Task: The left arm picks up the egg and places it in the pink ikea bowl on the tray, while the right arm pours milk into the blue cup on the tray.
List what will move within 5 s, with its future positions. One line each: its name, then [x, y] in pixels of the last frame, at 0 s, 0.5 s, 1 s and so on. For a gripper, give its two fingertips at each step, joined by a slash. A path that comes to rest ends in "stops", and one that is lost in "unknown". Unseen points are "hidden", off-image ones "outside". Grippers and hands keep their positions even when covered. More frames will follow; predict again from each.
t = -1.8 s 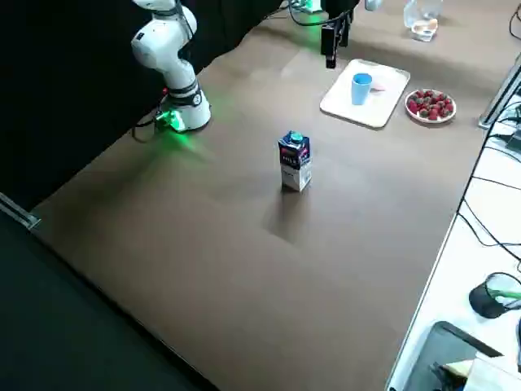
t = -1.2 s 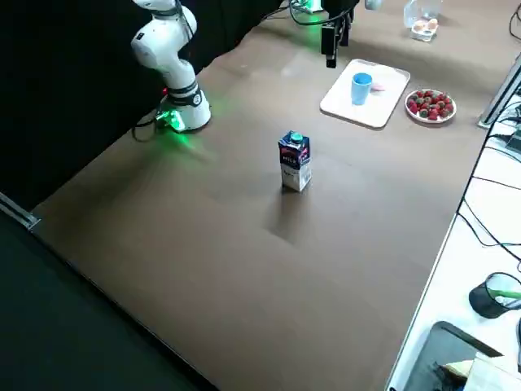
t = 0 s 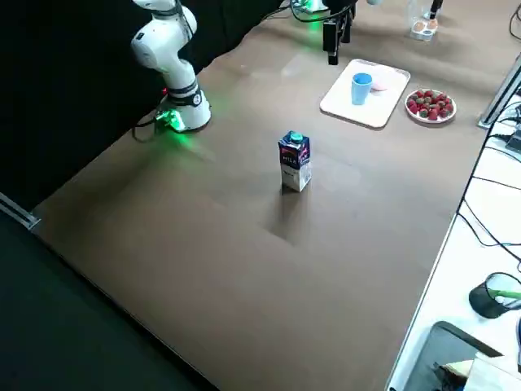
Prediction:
light brown egg: [432, 24] [432, 24] [432, 24] [432, 24] [433, 24] [436, 17] [439, 11] [434, 11] [411, 24] [388, 38] [383, 54]
left gripper: [333, 64]/[346, 42] [331, 76]/[342, 55] [324, 109]/[332, 88] [313, 147]/[312, 125] [298, 169]/[286, 149] [298, 176]/[281, 157] [297, 182]/[276, 164] [298, 185]/[274, 168] [302, 182]/[277, 165] [306, 178]/[281, 162] [308, 176]/[283, 161]
right gripper: [431, 19]/[438, 9] [429, 27]/[436, 17] [429, 30]/[434, 20] [429, 29]/[434, 21] [430, 28]/[434, 20] [433, 22]/[438, 14] [436, 17]/[441, 8] [431, 17]/[435, 8] [408, 30]/[413, 21] [386, 42]/[390, 34] [381, 57]/[385, 49]

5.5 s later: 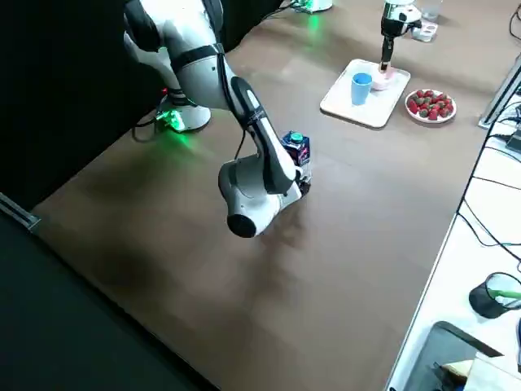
blue and white milk carton: [295, 161] [295, 161] [296, 161] [297, 161] hidden hidden hidden hidden hidden [353, 82] [355, 79]
left gripper: [309, 175]/[284, 160] [309, 172]/[287, 160] [308, 170]/[287, 160] [308, 170]/[288, 160] [316, 157]/[296, 148] [328, 138]/[308, 129] [339, 119]/[320, 110] [350, 107]/[331, 97] [360, 96]/[341, 84] [367, 87]/[349, 73] [367, 83]/[350, 69]
right gripper: [383, 71]/[388, 64] [386, 72]/[391, 62] [408, 29]/[414, 18] outside outside outside outside outside outside outside outside

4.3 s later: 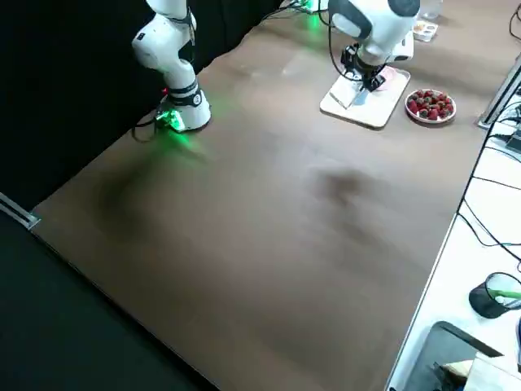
blue and white milk carton: [353, 83] [354, 80] [356, 77] [357, 74] [356, 76] [355, 77] [351, 89] [342, 110] [334, 130] [323, 143] [313, 155]
left gripper: [367, 88]/[348, 75] [367, 84]/[350, 70] [367, 80]/[351, 66] [367, 77]/[352, 62] [366, 79]/[351, 64] [365, 81]/[350, 65] [361, 93]/[345, 79] [353, 116]/[335, 102] [344, 137]/[326, 125] [332, 154]/[313, 143] [320, 169]/[302, 159]

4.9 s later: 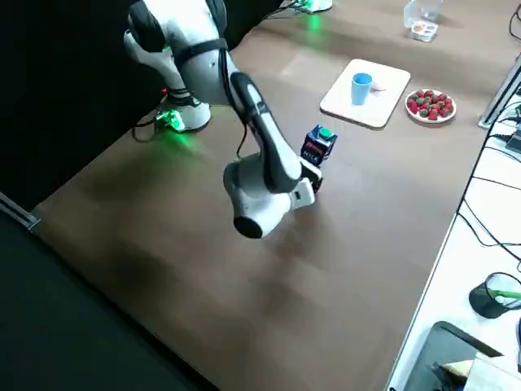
blue and white milk carton: [313, 155] [310, 158] [307, 162] [306, 163] stops
left gripper: [321, 169]/[302, 158] [318, 172]/[299, 162] [316, 176]/[296, 166] [317, 177]/[295, 166] [318, 179]/[293, 167] [318, 181]/[291, 167] [318, 184]/[290, 167] [314, 193]/[288, 175] [310, 202]/[285, 183] [316, 209]/[290, 190] [330, 200]/[310, 180]

